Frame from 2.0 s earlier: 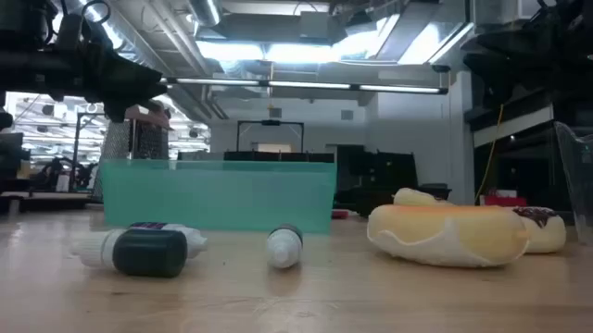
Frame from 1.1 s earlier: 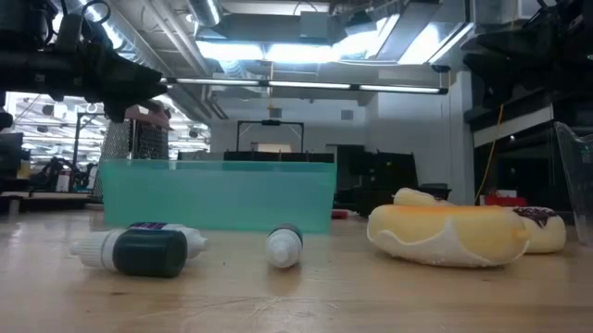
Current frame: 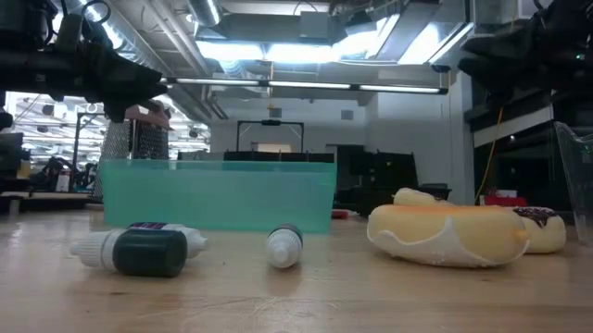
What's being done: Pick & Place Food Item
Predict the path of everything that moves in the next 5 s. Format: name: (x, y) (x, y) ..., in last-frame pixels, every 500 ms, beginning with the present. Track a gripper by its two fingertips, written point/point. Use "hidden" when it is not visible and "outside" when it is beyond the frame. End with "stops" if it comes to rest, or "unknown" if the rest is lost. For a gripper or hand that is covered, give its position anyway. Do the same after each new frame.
robot's left gripper: (167, 92)/(164, 81) (166, 93)/(168, 84) (162, 97)/(166, 91) (174, 95)/(176, 91) (202, 103)/(203, 105) (218, 114)/(217, 125) (218, 104)/(224, 116) (248, 97)/(258, 94) (249, 109)/(262, 95) (248, 121)/(261, 106) (255, 158)/(272, 137)
robot's right gripper: (461, 48)/(454, 64) (456, 56)/(452, 71) (428, 62)/(427, 76) (350, 56)/(355, 63) (340, 37)/(345, 43) (339, 32)/(343, 40) (339, 30)/(342, 37) (353, 60)/(361, 59) (355, 19)/(363, 30) (369, 26)/(378, 34) (368, 30)/(376, 41)

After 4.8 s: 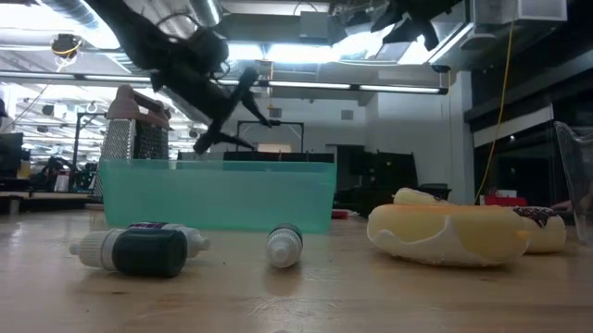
red plastic utensil: (313, 214) (313, 214) (313, 214) (313, 214) (313, 214) (315, 213) (317, 212) (323, 208) (316, 175) (311, 102) (300, 108)
robot's left gripper: (257, 151)/(272, 131) (246, 168)/(265, 147) (246, 191)/(270, 175) (244, 215)/(269, 205) (243, 222)/(267, 214) (258, 222)/(275, 214) (262, 220)/(268, 217) (281, 204)/(281, 204) (303, 153)/(303, 153) (305, 71)/(305, 71) outside
robot's right gripper: (370, 32)/(378, 42) (367, 28)/(375, 40) (367, 27)/(374, 38) (367, 25)/(373, 37) (366, 25)/(373, 37) (366, 25)/(373, 37) (366, 24)/(373, 37) (366, 23)/(373, 36) (366, 20)/(372, 33) (369, 25)/(376, 36) (370, 26)/(377, 38)

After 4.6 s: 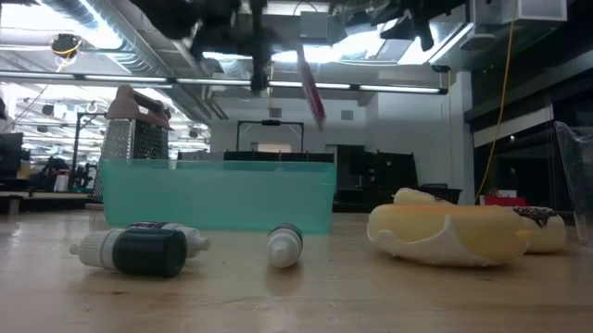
red plastic utensil: (310, 86) (297, 113) (285, 141) (272, 168) (261, 193) (252, 214) stops
robot's left gripper: (302, 45)/(302, 45) outside (268, 75)/(268, 75) (243, 126)/(245, 123) (272, 92)/(282, 60) (283, 68)/(292, 36) (292, 33)/(295, 7) (281, 57)/(286, 36) (267, 64)/(272, 46) (266, 60)/(268, 40) (267, 59)/(268, 39)
robot's right gripper: (370, 25)/(376, 37) (370, 26)/(377, 38) (369, 24)/(376, 36) (369, 28)/(375, 40) (367, 22)/(373, 33) (366, 14)/(372, 26) (367, 10)/(374, 21) (365, 40)/(371, 53) (413, 71)/(424, 84) (418, 143)/(434, 148) (412, 165)/(431, 170)

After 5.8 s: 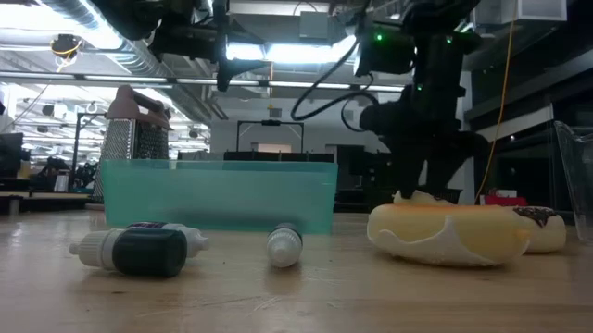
pale yellow toy pastry: (423, 207) (397, 180) (370, 153) (344, 126) (379, 134) (403, 152) (407, 165) (414, 175) (423, 186) (428, 188) (428, 188)
robot's right gripper: (405, 200)/(429, 203) (400, 212)/(420, 215) (356, 169)/(358, 170) (332, 126)/(334, 127) (369, 136)/(370, 137) (395, 156)/(397, 156) (396, 170)/(402, 170) (390, 169)/(405, 170) (390, 169)/(405, 170) (360, 126)/(375, 135) (415, 109)/(433, 123)

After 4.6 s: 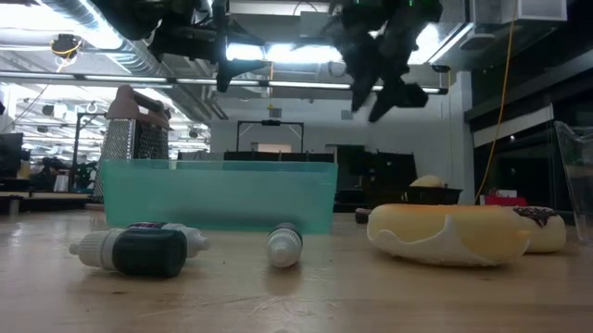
chocolate-drizzled toy donut: (522, 230) (522, 230) (522, 230) (522, 230) (522, 230) (522, 230) (528, 230) (522, 223) (453, 185) (398, 155) (403, 159)
robot's right gripper: (354, 112)/(369, 124) (440, 106)/(459, 121) (501, 142)/(522, 152) (493, 158)/(487, 170) (482, 190)/(471, 201) (457, 208)/(450, 219) (474, 217)/(465, 229) (467, 221)/(466, 222) (423, 191)/(423, 191) (381, 131)/(381, 131) (393, 143)/(393, 143)

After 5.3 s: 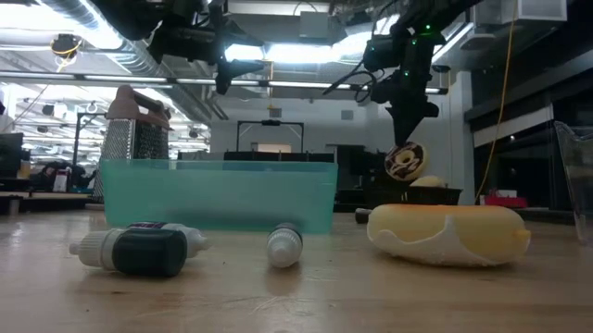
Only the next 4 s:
chocolate-drizzled toy donut: (406, 161) (409, 164) (410, 172) (413, 186) (421, 187) stops
robot's left gripper: (264, 67)/(265, 45) (264, 69)/(266, 47) (264, 69)/(266, 47) (264, 70)/(266, 49) (264, 71)/(266, 49) (264, 71)/(266, 49) (265, 70)/(266, 49) (255, 106)/(255, 85) (268, 100)/(272, 83)
robot's right gripper: (399, 145)/(399, 145) (399, 146)/(399, 146) (402, 158)/(402, 158) (413, 174)/(413, 174) (410, 156)/(412, 157) (406, 127)/(410, 131) (383, 100)/(388, 110) (377, 93)/(382, 104) (408, 54)/(410, 73)

